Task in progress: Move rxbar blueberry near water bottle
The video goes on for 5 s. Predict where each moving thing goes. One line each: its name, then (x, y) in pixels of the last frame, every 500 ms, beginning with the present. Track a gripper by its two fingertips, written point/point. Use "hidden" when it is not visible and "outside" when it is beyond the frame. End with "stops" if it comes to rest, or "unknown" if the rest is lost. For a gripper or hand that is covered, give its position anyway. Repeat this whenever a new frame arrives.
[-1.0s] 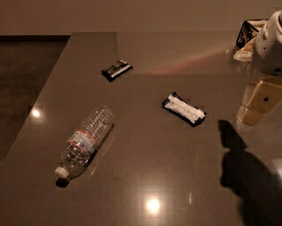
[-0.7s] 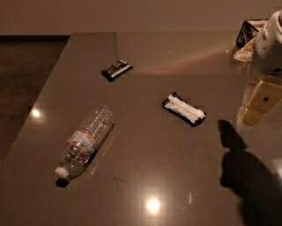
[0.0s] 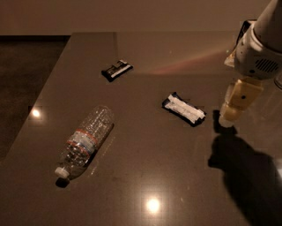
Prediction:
blue and white snack bar: (184, 109) (184, 109) (184, 109) (184, 109) (184, 109) (181, 113) (182, 109) (168, 121) (153, 134) (142, 143) (136, 149)
robot gripper: (225, 125)/(225, 104) (211, 127)/(214, 101) (198, 134)/(204, 102) (192, 131)/(198, 101) (186, 129)/(193, 100) (185, 125)/(190, 107) (187, 121)/(189, 108) (177, 135)/(178, 120) (164, 149)/(165, 132) (154, 157)/(154, 141) (147, 162)/(148, 147)

